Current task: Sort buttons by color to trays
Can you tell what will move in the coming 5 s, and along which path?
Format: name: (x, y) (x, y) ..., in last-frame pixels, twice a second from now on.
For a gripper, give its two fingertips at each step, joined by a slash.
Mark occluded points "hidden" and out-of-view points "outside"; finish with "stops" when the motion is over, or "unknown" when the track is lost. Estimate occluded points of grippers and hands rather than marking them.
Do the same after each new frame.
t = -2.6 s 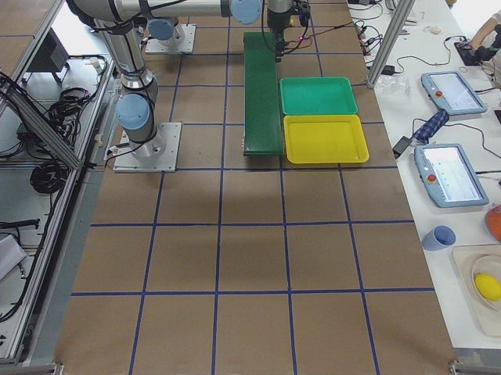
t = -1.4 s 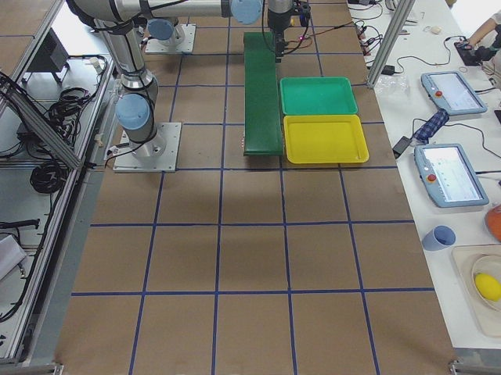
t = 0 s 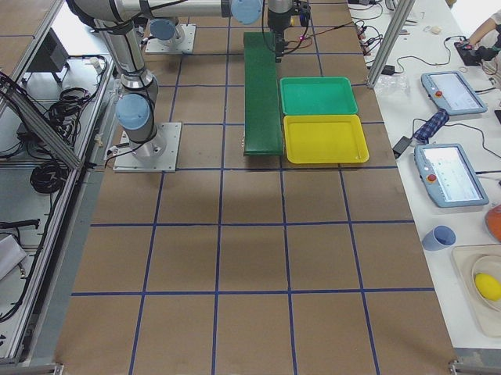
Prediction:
robot's left gripper: outside outside outside outside outside/(302, 2) (302, 1)/(305, 10) stops

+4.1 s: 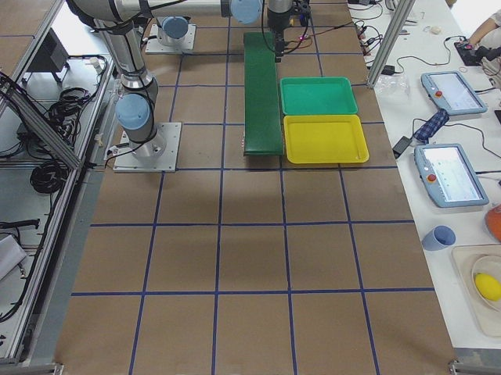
robot's left gripper: (304, 3)/(304, 12) (303, 4)/(303, 13) (304, 4)/(305, 12) (304, 5)/(304, 12) (303, 4)/(304, 12) (303, 5)/(304, 13) (301, 8)/(302, 15) (300, 7)/(301, 14) outside/(301, 5) (284, 4)/(285, 10) (274, 20)/(275, 27)

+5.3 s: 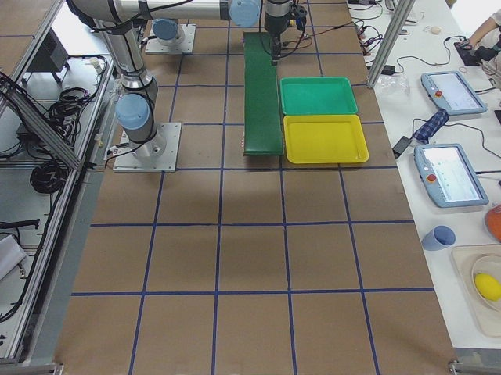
orange cylinder: hidden hidden (264, 31) (263, 34) (262, 36) (262, 38) (262, 41) (262, 43) hidden hidden hidden
robot's left gripper: (271, 23)/(271, 31) (264, 26)/(264, 33) (264, 27)/(262, 35) (263, 28)/(261, 36) (263, 24)/(261, 32) (275, 2)/(275, 11) outside/(283, 2) outside/(286, 3) stops
robot's right gripper: (272, 49)/(274, 65) (272, 49)/(274, 65) (272, 49)/(274, 65) (272, 49)/(274, 65) (273, 49)/(275, 66) (274, 49)/(277, 64) (276, 51)/(279, 67) (274, 53)/(284, 69) (260, 70)/(275, 83) (253, 89)/(271, 97) (250, 109)/(271, 114)

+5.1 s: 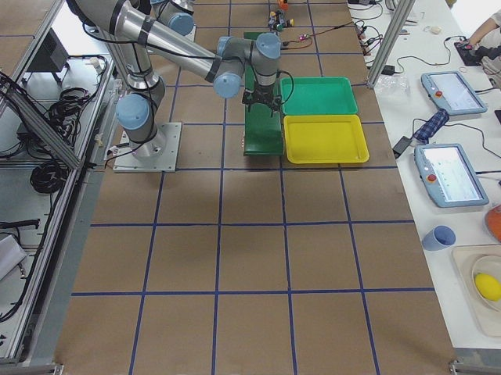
orange cylinder: (283, 4) (283, 4) (283, 4) (283, 4) (283, 2) (282, 3) (275, 10) (270, 17) (267, 27) (266, 30) (264, 33)
robot's left gripper: outside/(285, 6) outside/(284, 7) outside/(284, 7) (282, 1)/(284, 9) (283, 0)/(284, 7) outside/(286, 2) (282, 3)/(282, 10) (269, 14)/(270, 22) (266, 25)/(267, 33) stops
robot's right gripper: (250, 111)/(271, 116) (255, 123)/(276, 124) (253, 125)/(274, 123) (249, 127)/(270, 124) (248, 127)/(269, 125) (246, 128)/(267, 126) (249, 129)/(270, 126) stops

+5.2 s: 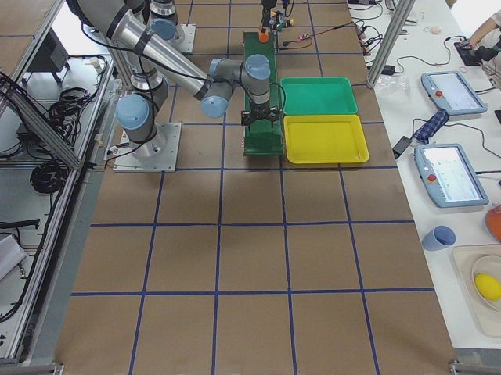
orange cylinder: hidden hidden hidden hidden (264, 94) (264, 97) (264, 101) (265, 104) hidden hidden hidden
orange cylinder: (264, 34) (263, 37) (263, 39) (263, 42) (263, 43) hidden hidden hidden hidden hidden (261, 58)
small dark push button: (277, 14) (277, 14) (277, 14) (277, 14) (277, 14) (277, 14) (278, 12) (280, 6) (275, 14) (270, 22) (266, 29)
robot's left gripper: (264, 23)/(264, 31) outside/(279, 7) outside/(286, 1) (282, 2)/(284, 7) (281, 8)/(283, 13) (280, 12)/(283, 17) (280, 14)/(282, 17) (285, 3)/(286, 6) (286, 7)/(286, 10) (277, 24)/(276, 27) (270, 30)/(269, 33)
robot's right gripper: (250, 131)/(271, 128) (251, 130)/(272, 127) (251, 126)/(271, 124) (249, 116)/(269, 114) (249, 109)/(268, 107) (253, 106)/(272, 104) (253, 107)/(273, 105) (254, 109)/(273, 107) (255, 118)/(275, 116) (256, 131)/(277, 130) (256, 132)/(277, 131)

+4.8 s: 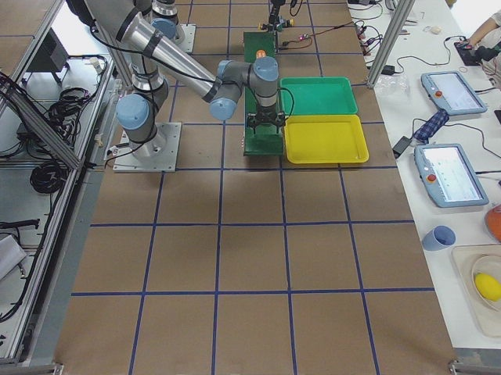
orange cylinder: hidden (265, 118) (266, 120) (266, 123) (266, 126) (266, 130) (266, 133) (267, 136) (267, 140) (267, 143) (268, 146)
small dark push button: (267, 27) (264, 32) (263, 35) (263, 37) (263, 39) (263, 41) (263, 44) (263, 47) (263, 49) (263, 51) (263, 53)
robot's left gripper: (272, 28)/(270, 32) (269, 32)/(267, 35) (272, 25)/(269, 32) (282, 3)/(281, 12) (281, 1)/(280, 9) (279, 9)/(278, 16) (278, 13)/(277, 20) (277, 15)/(276, 21) (277, 16)/(276, 21) stops
robot's right gripper: (256, 133)/(277, 133) (256, 127)/(277, 127) (255, 117)/(275, 117) (256, 122)/(277, 121) (255, 134)/(276, 132) (254, 129)/(275, 127) (255, 131)/(276, 130) (255, 137)/(276, 137) (254, 131)/(275, 130) (254, 121)/(274, 118) (255, 127)/(276, 124)

